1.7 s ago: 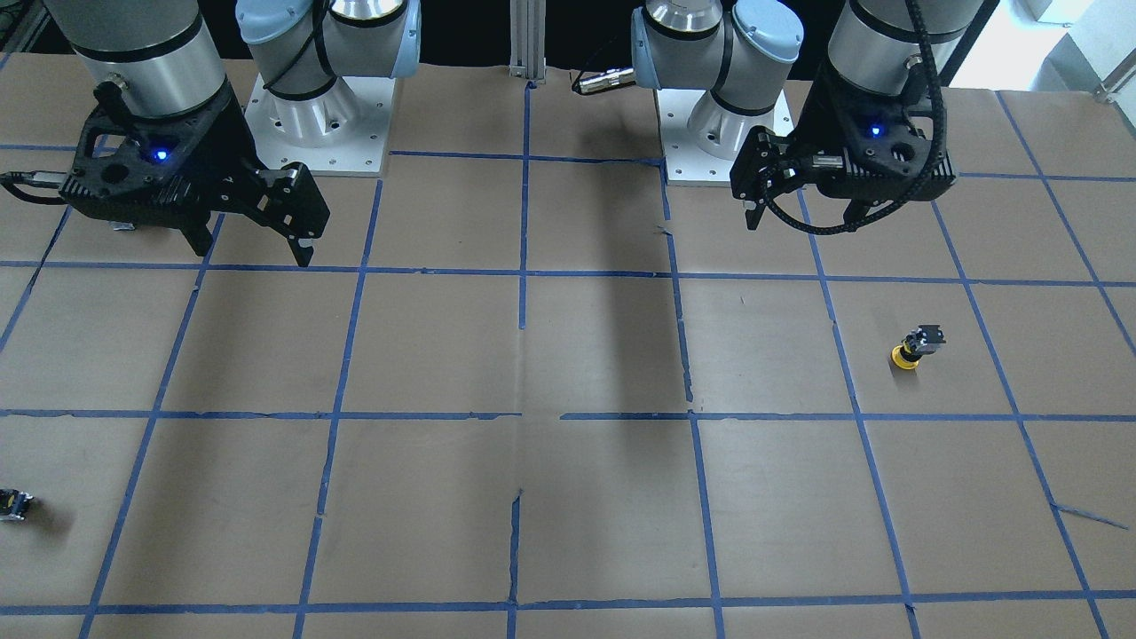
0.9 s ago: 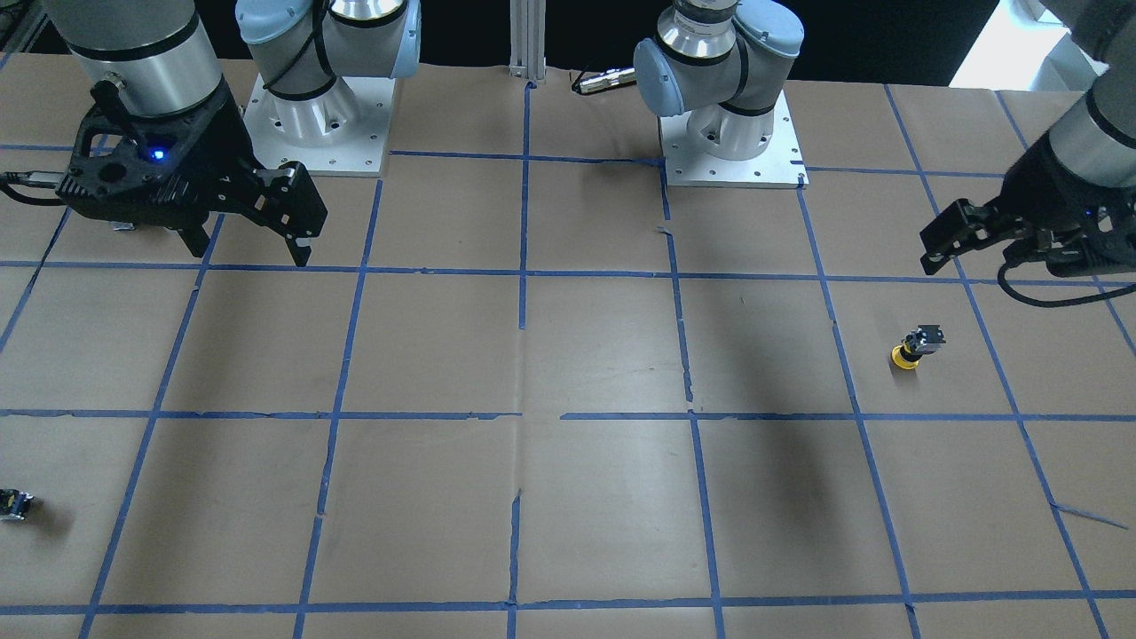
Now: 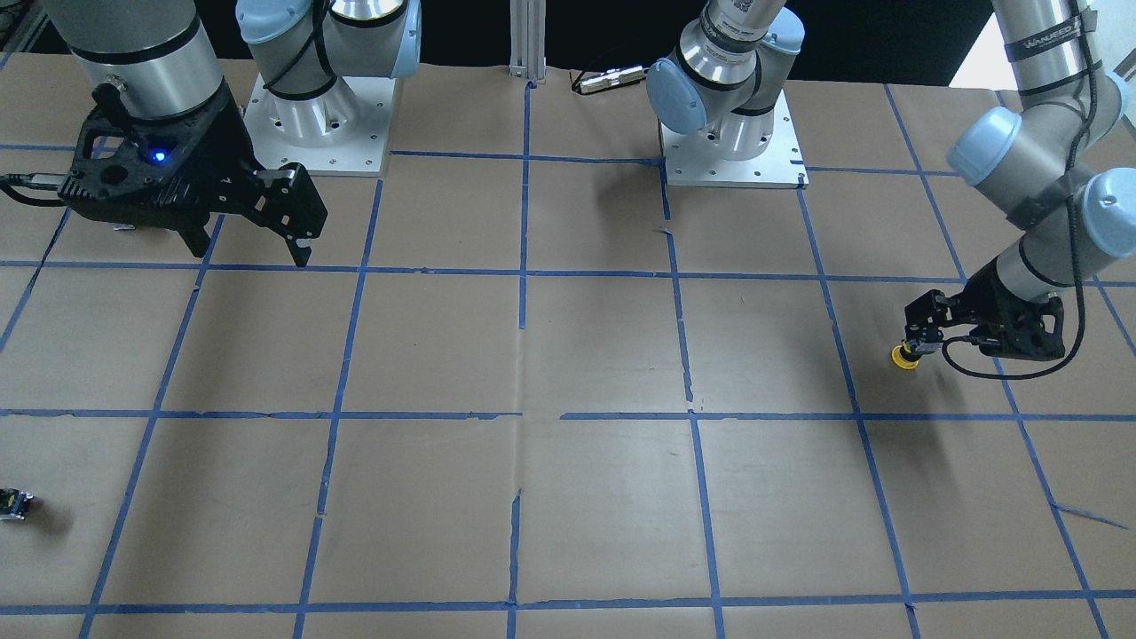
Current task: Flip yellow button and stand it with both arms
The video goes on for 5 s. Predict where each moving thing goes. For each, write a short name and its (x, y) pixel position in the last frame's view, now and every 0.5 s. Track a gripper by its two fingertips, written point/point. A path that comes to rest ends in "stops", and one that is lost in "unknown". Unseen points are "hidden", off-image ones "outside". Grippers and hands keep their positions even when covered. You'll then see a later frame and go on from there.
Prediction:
yellow push button: (916, 348) (916, 348) (916, 348) (913, 347) (911, 347) (871, 338) (765, 316) (659, 294) (565, 249) (496, 180) (455, 125)
robot's left gripper: (969, 336)/(910, 331) (961, 349)/(903, 345) (955, 346)/(899, 341) (944, 344)/(903, 341) (940, 342)/(914, 340) (920, 338)/(895, 335) (851, 335)/(825, 329) (721, 315)/(693, 304) (587, 253)/(564, 234) (520, 180)/(503, 153) (455, 104)/(441, 69)
robot's right gripper: (302, 259)/(209, 250) (304, 257)/(211, 248) (305, 256)/(213, 248) (306, 255)/(213, 249) (306, 255)/(212, 249) (306, 255)/(213, 249) (293, 254)/(197, 254) (203, 239)/(115, 247) (80, 228)/(33, 241) (71, 198)/(93, 215) (140, 166)/(187, 171)

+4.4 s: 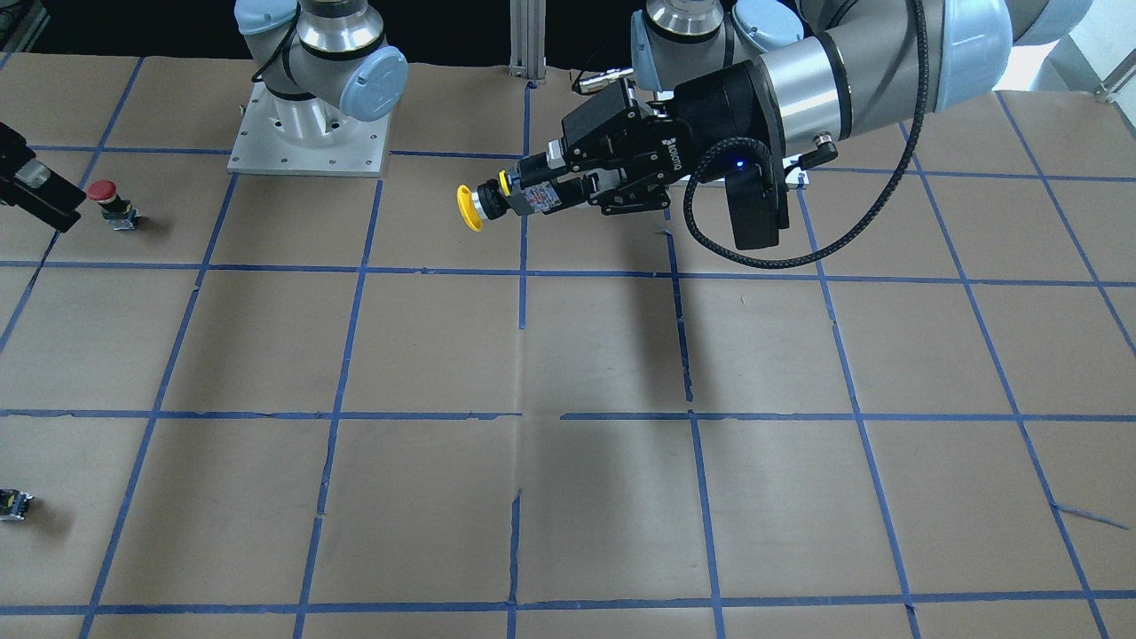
yellow push button: (508, 197) (467, 141) (427, 86) (390, 35) (389, 30) stops
robot's left gripper: (538, 203)/(520, 180) (468, 123)/(453, 91) (436, 79)/(422, 39) (427, 52)/(413, 9) stops
robot's right gripper: (75, 208)/(73, 225) (105, 179)/(156, 185) (212, 109)/(252, 122) (290, 25)/(320, 42) outside outside/(355, 8) outside/(352, 19) outside/(353, 17) outside/(357, 26) outside/(362, 30) (362, 5)/(371, 26)

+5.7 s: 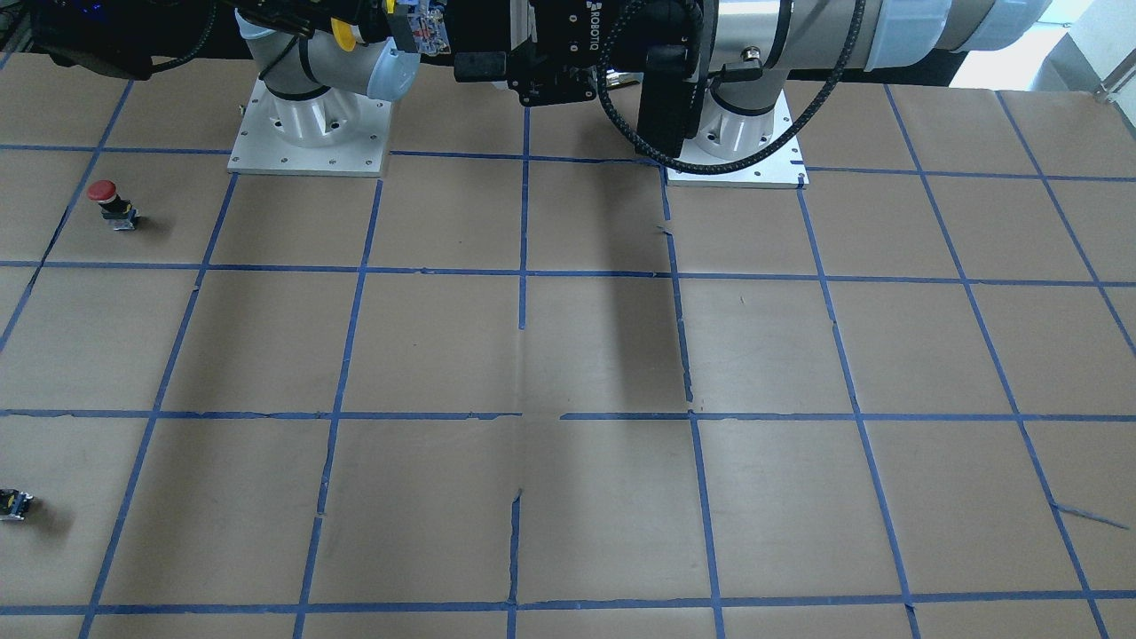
yellow push button: (389, 25) (342, 100) (278, 183) (173, 269) (79, 327) (64, 330) stops
robot's left gripper: (452, 66)/outside (520, 147)/(496, 73) (589, 262)/(547, 235) (676, 314)/(623, 319) (748, 304)/(686, 321) (789, 274)/(718, 290) (808, 224)/(729, 233) (818, 208)/(738, 212) (822, 207)/(741, 212) (823, 194)/(740, 198) (825, 192)/(743, 196)
robot's right gripper: (362, 6)/(371, 27) (352, 74)/(344, 85) (270, 178)/(246, 174) (176, 287)/(148, 274) (85, 336)/(57, 321) (69, 336)/(41, 322) (73, 326)/(44, 313) (68, 327)/(40, 314) (65, 330)/(37, 317) (72, 337)/(20, 312) (49, 341)/outside

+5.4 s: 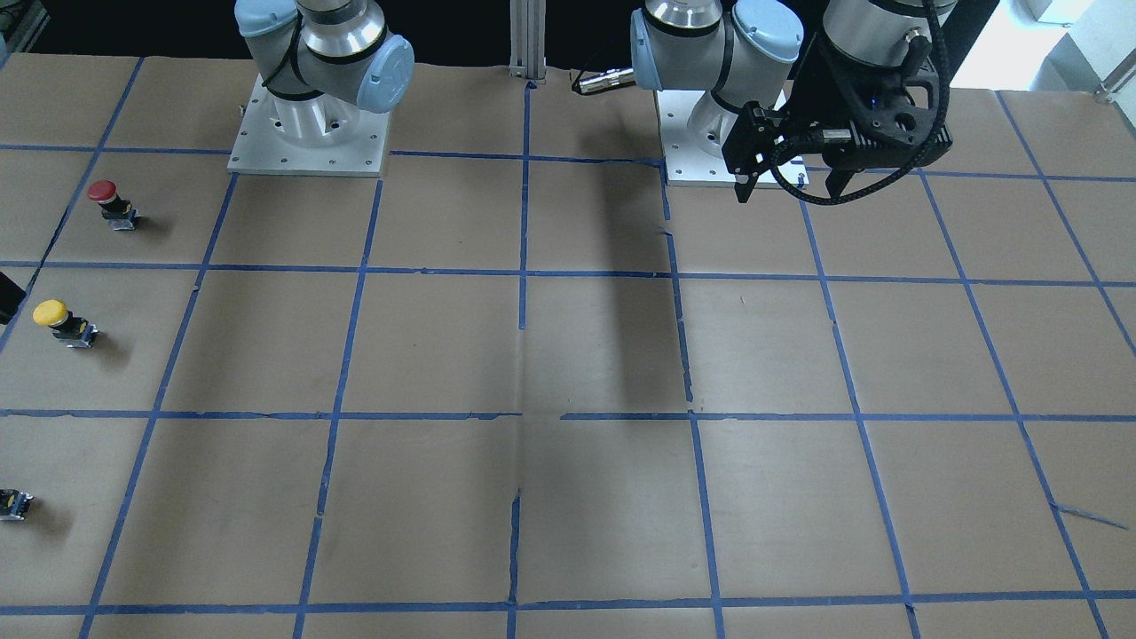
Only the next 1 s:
robot's right gripper: (11, 319)/outside (121, 252)/(20, 238) (265, 214)/(173, 217)

